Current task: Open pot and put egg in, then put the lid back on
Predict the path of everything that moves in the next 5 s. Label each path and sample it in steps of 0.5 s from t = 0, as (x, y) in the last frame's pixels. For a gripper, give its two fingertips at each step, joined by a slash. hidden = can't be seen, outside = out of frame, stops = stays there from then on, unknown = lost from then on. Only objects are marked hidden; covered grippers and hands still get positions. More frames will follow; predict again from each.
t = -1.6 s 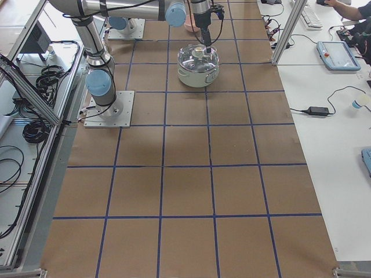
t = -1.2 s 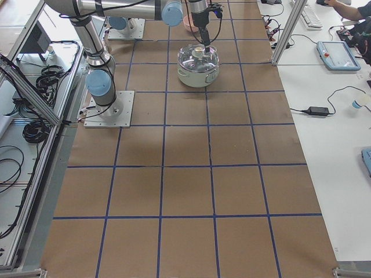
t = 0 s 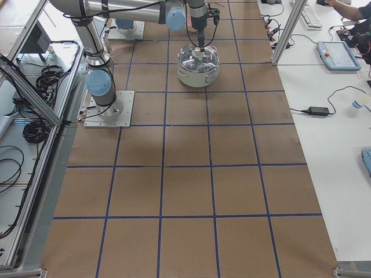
glass pot lid: (198, 57) (198, 57) (198, 57) (198, 57) (198, 57) (199, 57) (201, 57) (204, 58) (206, 59) (206, 61) (206, 64)
black robot gripper: (202, 52)/(201, 46) (202, 53)/(202, 48) (203, 55)/(202, 50) (201, 56)/(201, 51) (200, 56)/(200, 51) (200, 56)/(200, 51) (202, 55)/(202, 51) (205, 55)/(205, 51) (207, 56)/(207, 51) (207, 58)/(207, 54) (207, 60)/(207, 56)

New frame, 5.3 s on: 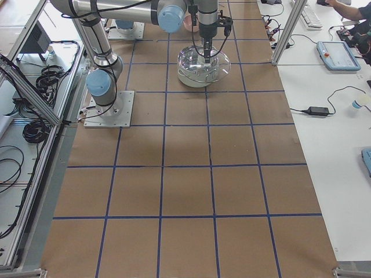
glass pot lid: (206, 65) (205, 68) (204, 70) (204, 72) (203, 73) (203, 72) (203, 71) (202, 64) (199, 58) (196, 52) (197, 54)
black robot gripper: (207, 62)/(207, 57) (206, 64)/(206, 60) (206, 67)/(206, 62) (205, 69)/(205, 63) (205, 70)/(205, 65) (205, 69)/(205, 64) (205, 68)/(205, 62) (203, 61)/(203, 56) (200, 55)/(200, 51) (197, 50)/(197, 46) (198, 51)/(198, 47)

